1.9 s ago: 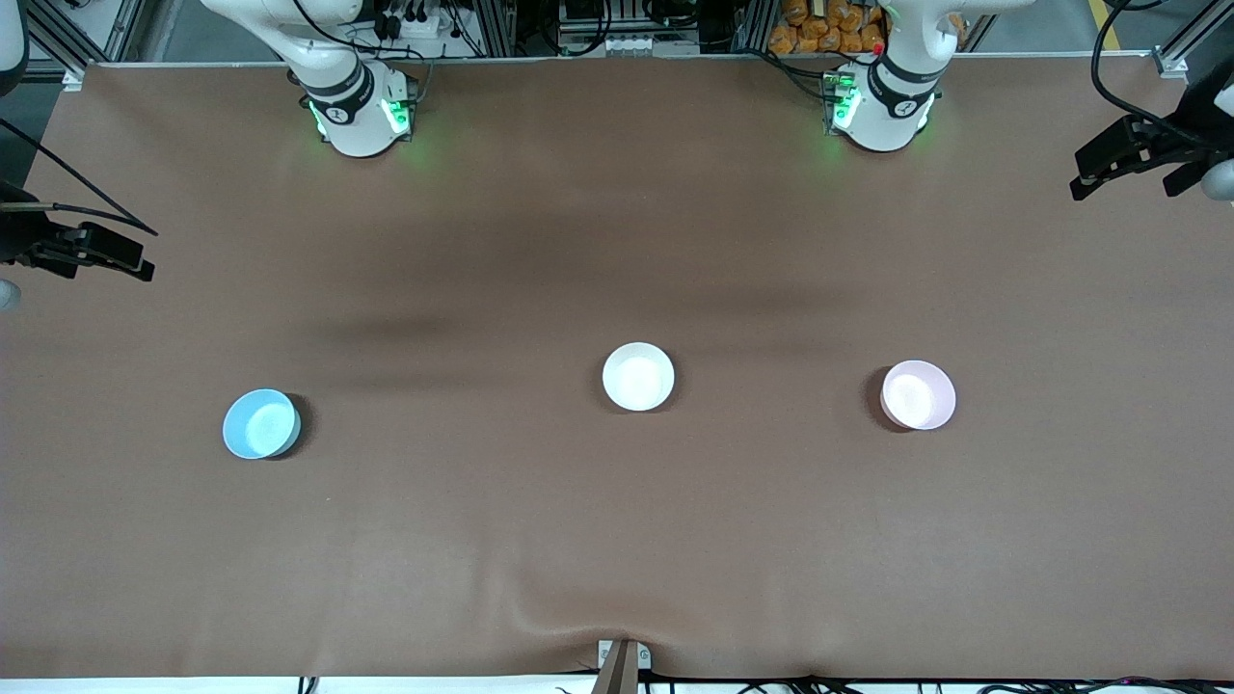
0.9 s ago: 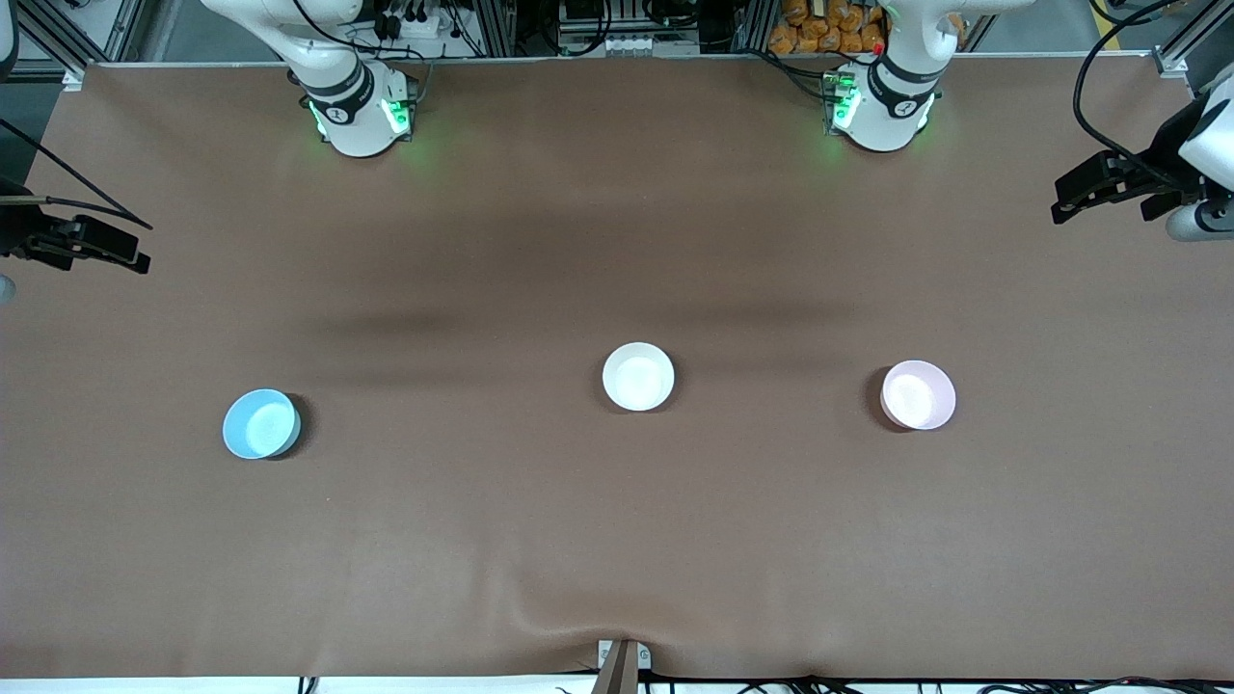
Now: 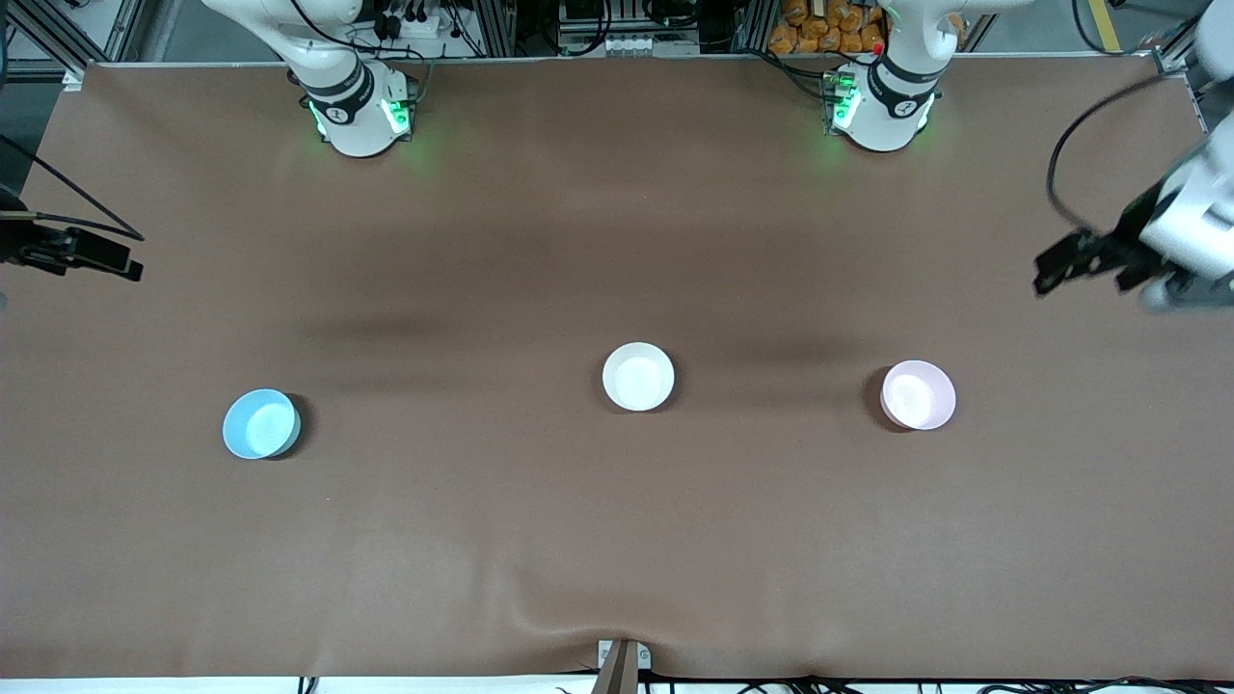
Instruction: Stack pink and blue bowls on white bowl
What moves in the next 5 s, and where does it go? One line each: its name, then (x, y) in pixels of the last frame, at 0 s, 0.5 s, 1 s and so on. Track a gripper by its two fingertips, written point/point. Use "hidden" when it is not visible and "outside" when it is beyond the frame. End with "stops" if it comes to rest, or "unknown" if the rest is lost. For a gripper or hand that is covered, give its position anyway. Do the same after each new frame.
pink bowl: (918, 395) (918, 395) (918, 395) (918, 395) (918, 395) (883, 396) (834, 398) (783, 398) (722, 386) (660, 374) (636, 369)
robot's left gripper: (1042, 288)/(1118, 283) (987, 370)/(1049, 364) (946, 399)/(1001, 393) (929, 395)/(970, 390) (937, 392)/(962, 389) (951, 399)/(953, 399) (902, 406)/(904, 406) (814, 394)/(815, 393) (711, 367)/(713, 366) (678, 361)/(680, 360) (663, 357)/(664, 356)

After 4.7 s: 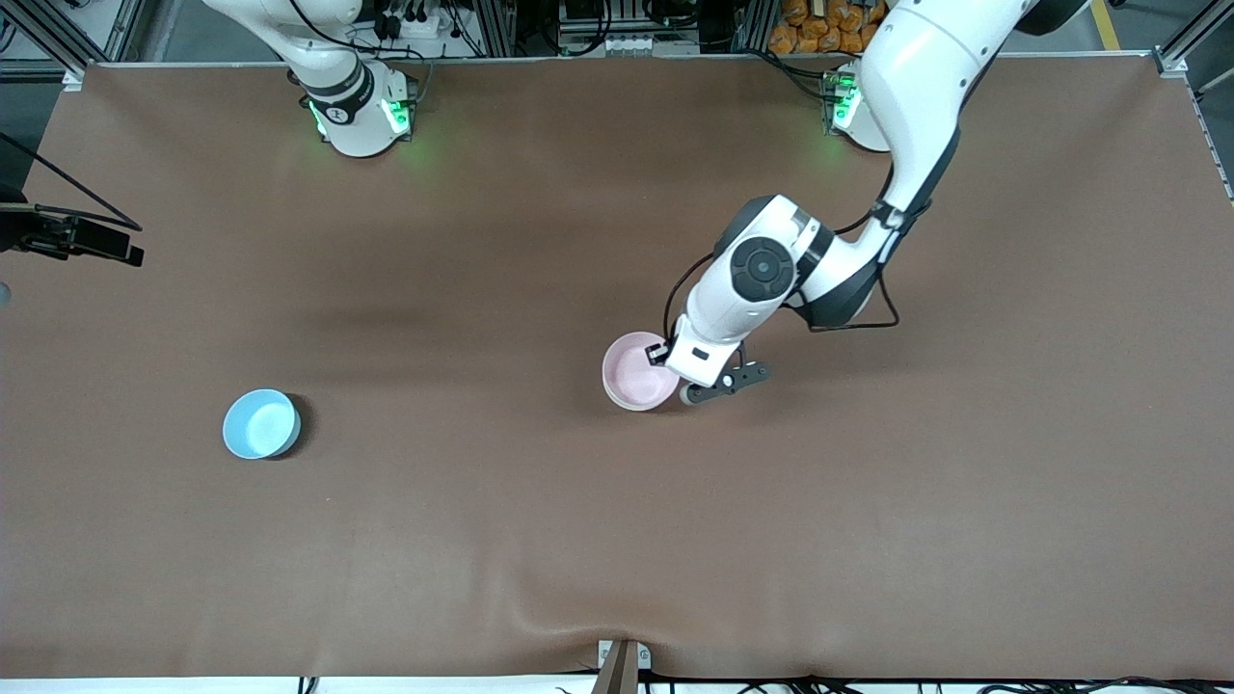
blue bowl: (260, 424) (260, 424) (260, 424) (260, 424) (260, 424) (260, 423) (262, 417) (254, 418) (262, 410) (300, 383) (338, 356)
robot's left gripper: (670, 361)/(672, 360) (662, 357)/(664, 357) (669, 364)/(671, 363) (656, 372)/(677, 364) (736, 389)/(791, 362) (888, 342)/(953, 313) (964, 310)/(1036, 287) (1046, 249)/(1134, 237) (1086, 230)/(1177, 221) (1087, 217)/(1177, 207) (1080, 218)/(1170, 208)
robot's right gripper: (71, 253)/(139, 258) (72, 277)/(139, 283) (135, 347)/(192, 355) (181, 416)/(234, 422) (172, 415)/(220, 423) (194, 412)/(240, 419) (229, 408)/(241, 410) (220, 416)/(222, 416) (225, 415)/(227, 415) (227, 369)/(228, 369) (291, 347)/(292, 347)

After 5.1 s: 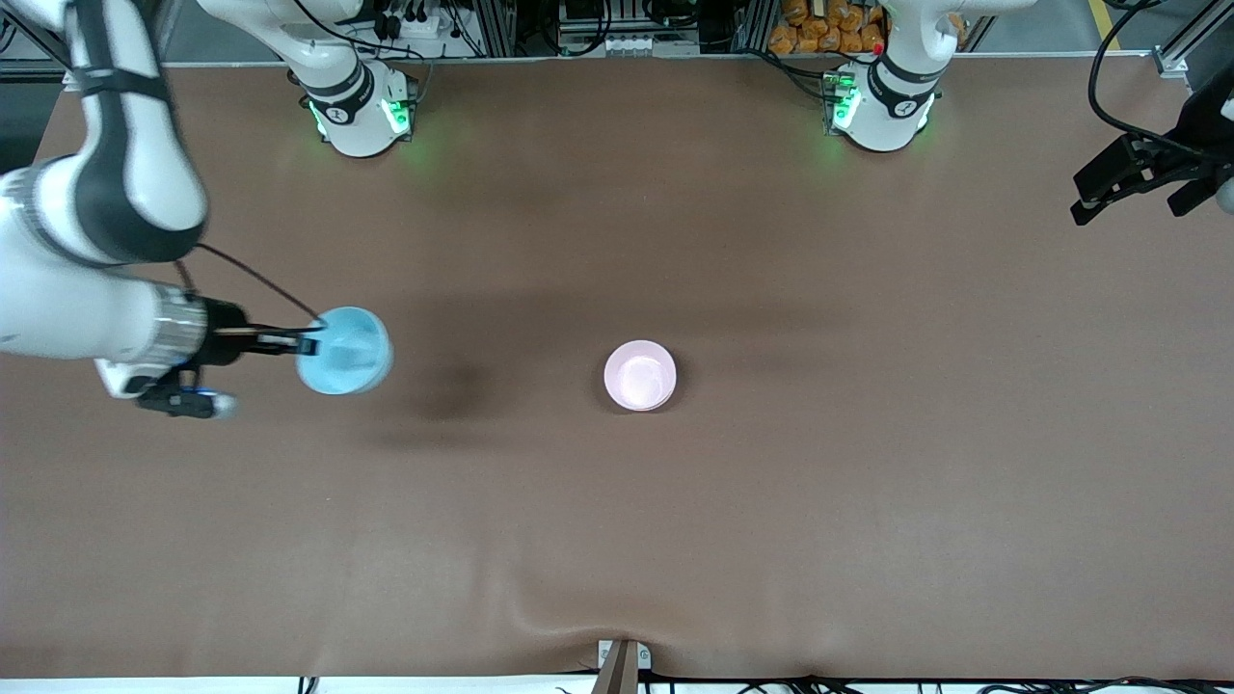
blue bowl: (345, 351) (457, 362) (542, 380) (607, 383) (620, 379) (632, 375) stops
robot's left gripper: (1079, 219)/(1168, 209) (1077, 226)/(1165, 216) (1095, 227)/(1182, 215) (1094, 230)/(1180, 217) (1089, 230)/(1175, 218) (1082, 231)/(1167, 219) (1080, 232)/(1165, 220) (1073, 229)/(1158, 219) (1076, 220)/(1162, 209) (1055, 218)/(1140, 209) (1054, 217)/(1139, 208)
robot's right gripper: (315, 347)/(316, 347) (430, 349)/(431, 349) (518, 364)/(519, 365) (590, 360)/(591, 361) (604, 352)/(606, 353) (611, 353)/(612, 354) (602, 348)/(620, 364) (480, 358)/(524, 386) (320, 357)/(372, 378) (244, 336)/(302, 352) (162, 327)/(228, 333)

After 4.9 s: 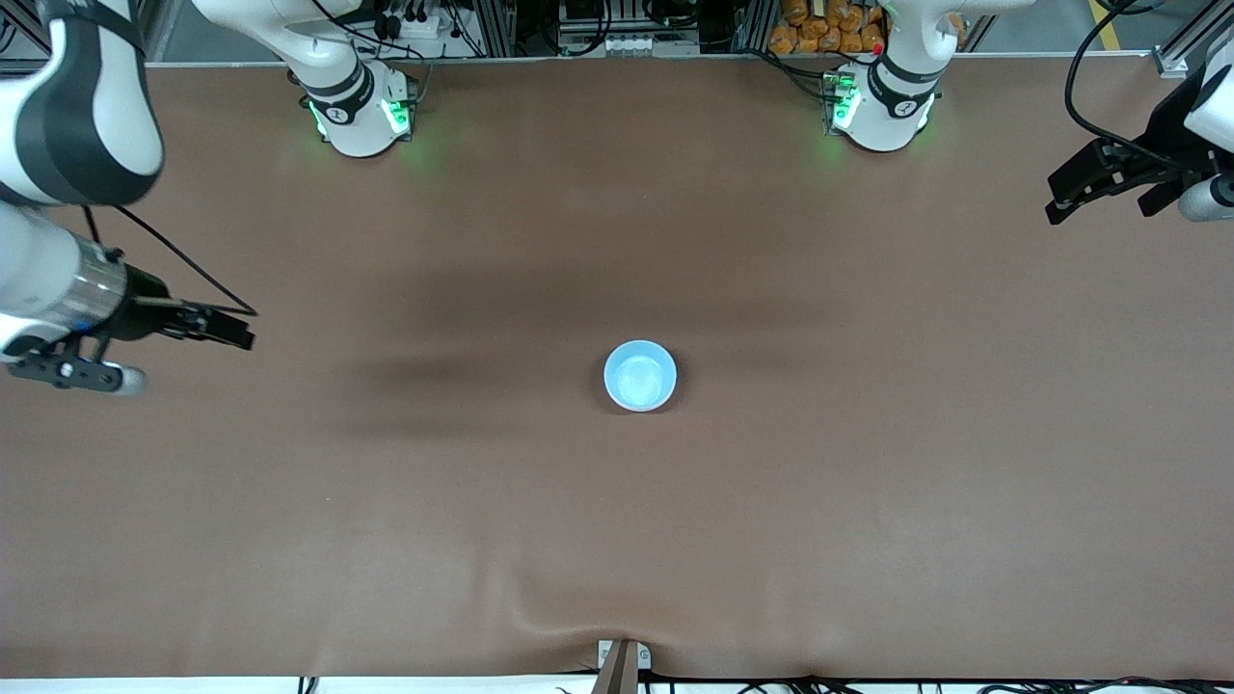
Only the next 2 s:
robot's right gripper: (186, 332)/(247, 342) (113, 293)/(187, 295) (74, 272)/(151, 273) (83, 260)/(158, 259) (77, 258)/(152, 258)

